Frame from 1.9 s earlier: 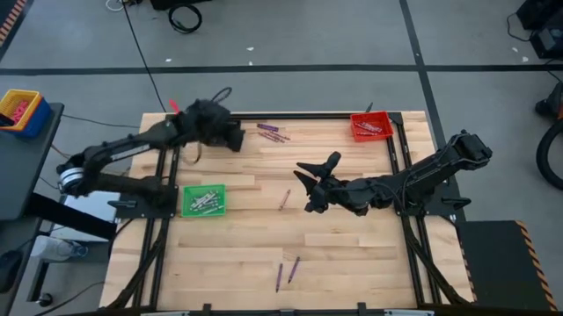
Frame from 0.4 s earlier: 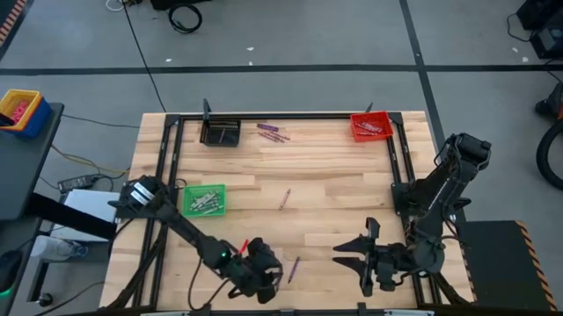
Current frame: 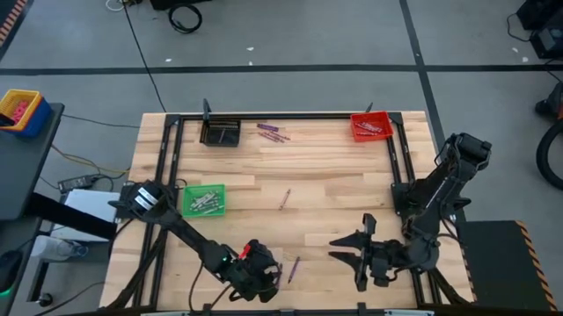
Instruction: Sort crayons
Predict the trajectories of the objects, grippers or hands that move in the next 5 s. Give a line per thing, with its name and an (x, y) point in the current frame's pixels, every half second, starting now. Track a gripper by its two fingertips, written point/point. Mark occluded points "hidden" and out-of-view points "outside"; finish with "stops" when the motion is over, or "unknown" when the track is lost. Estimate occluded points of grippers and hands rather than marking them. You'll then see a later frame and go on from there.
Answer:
robot's left gripper: (279, 264)/(283, 273) (279, 262)/(283, 275) (279, 265)/(283, 278) (278, 263)/(281, 273) (273, 253)/(275, 261) (271, 257)/(272, 262) (271, 251)/(271, 253) (251, 174)/(251, 175) (238, 127)/(239, 128) (231, 137)/(232, 138) (227, 134)/(230, 137)
robot's right gripper: (329, 254)/(330, 245) (320, 240)/(322, 231) (313, 228)/(315, 219) (310, 224)/(312, 215) (310, 224)/(312, 215) (310, 224)/(312, 215) (310, 224)/(312, 215) (310, 224)/(312, 216) (313, 219)/(315, 211) (315, 212)/(318, 205) (311, 206)/(315, 199)

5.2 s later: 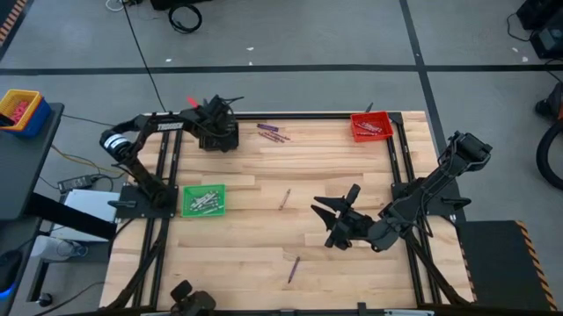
robot's left gripper: (220, 130)/(224, 135) (207, 125)/(213, 129) (205, 135)/(211, 136) (201, 127)/(208, 127) (242, 134)/(247, 137) (269, 215)/(271, 223) (279, 261)/(279, 270) (289, 266)/(292, 277) (293, 264)/(296, 280) (295, 264)/(299, 278) (291, 264)/(291, 265)
robot's right gripper: (311, 205)/(314, 198) (311, 206)/(314, 199) (310, 216)/(313, 208) (310, 214)/(312, 206) (308, 211)/(311, 203) (305, 211)/(307, 203) (305, 213)/(308, 205) (305, 213)/(308, 205) (306, 217)/(308, 209) (326, 260)/(326, 249) (340, 275)/(339, 264)

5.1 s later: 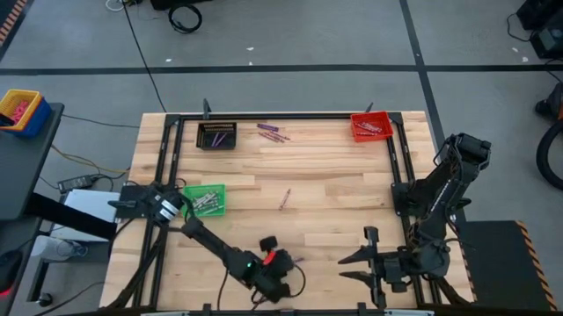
purple crayon: (291, 263) hidden hidden hidden hidden hidden (223, 141) stops
robot's left gripper: (288, 260)/(288, 261) (255, 193)/(255, 194) (220, 153)/(221, 154) (211, 130)/(212, 131) (211, 135)/(215, 139) (264, 156)/(266, 162) (262, 186)/(262, 194) (257, 178)/(258, 187) stops
robot's right gripper: (340, 275)/(339, 264) (340, 275)/(339, 264) (337, 269)/(336, 259) (311, 225)/(313, 217) (298, 193)/(300, 185) (292, 192)/(293, 184) (281, 211)/(279, 198) (283, 215)/(277, 205) (287, 210)/(283, 202) (287, 203)/(286, 201) (306, 170)/(306, 168)

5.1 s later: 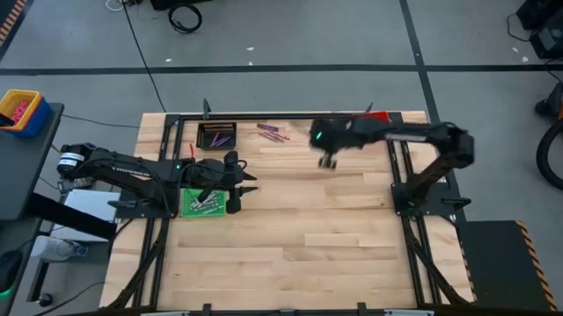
red basket: (371, 126) (370, 126) (368, 127) (363, 128) (354, 130) (346, 131) (351, 129) (359, 126) stops
robot's right gripper: (319, 151)/(319, 149) (360, 121)/(361, 120) (364, 131)/(365, 130) (354, 125)/(356, 121) (325, 136)/(328, 130) (300, 139)/(302, 133) (319, 146)/(321, 140) (330, 132)/(333, 127) (290, 143)/(293, 138) (292, 142)/(296, 136) (287, 141)/(290, 136)

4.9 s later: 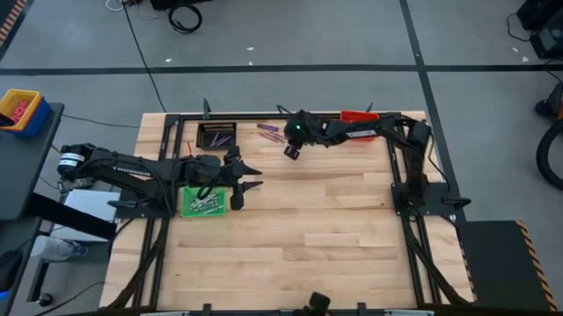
pink crayon: (280, 135) (280, 135) (280, 135) (284, 139) (286, 151) (281, 160) hidden (278, 173) (285, 169) (293, 164) hidden
robot's right gripper: (288, 140)/(291, 134) (284, 139)/(287, 134) (287, 143)/(289, 139) (288, 141)/(288, 141) (307, 153)/(307, 152) (285, 164)/(286, 159) (276, 173)/(277, 166) (282, 180)/(284, 174) (282, 179)/(282, 177) (297, 169)/(297, 167) (348, 127)/(350, 126)

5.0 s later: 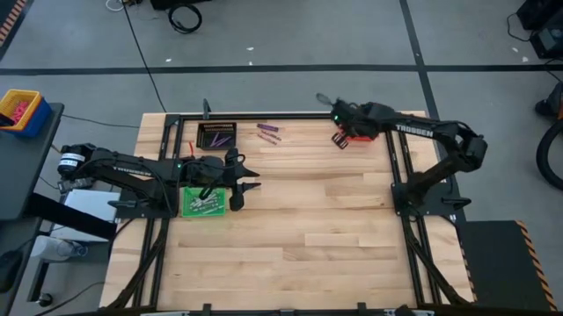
pink crayon: (267, 140) (267, 140) (267, 140) (267, 140) (267, 140) (267, 140) (274, 144) (282, 148) (288, 162) (292, 182) (297, 203)
robot's left gripper: (260, 175)/(261, 183) (260, 175)/(261, 183) (260, 175)/(261, 183) (276, 161)/(279, 168) (275, 140)/(277, 146) (269, 137)/(269, 144) (268, 143)/(268, 147) (269, 151)/(269, 152) (303, 174)/(303, 175) (304, 188)/(304, 188) (296, 203)/(296, 203)
robot's right gripper: (348, 127)/(350, 126) (355, 129)/(357, 127) (342, 128)/(346, 124) (306, 159)/(309, 153) (312, 171)/(314, 164) (312, 179)/(314, 173) (312, 180)/(313, 173) (312, 180)/(313, 173) (308, 196)/(308, 188) (302, 198)/(302, 189) (299, 201)/(300, 192)

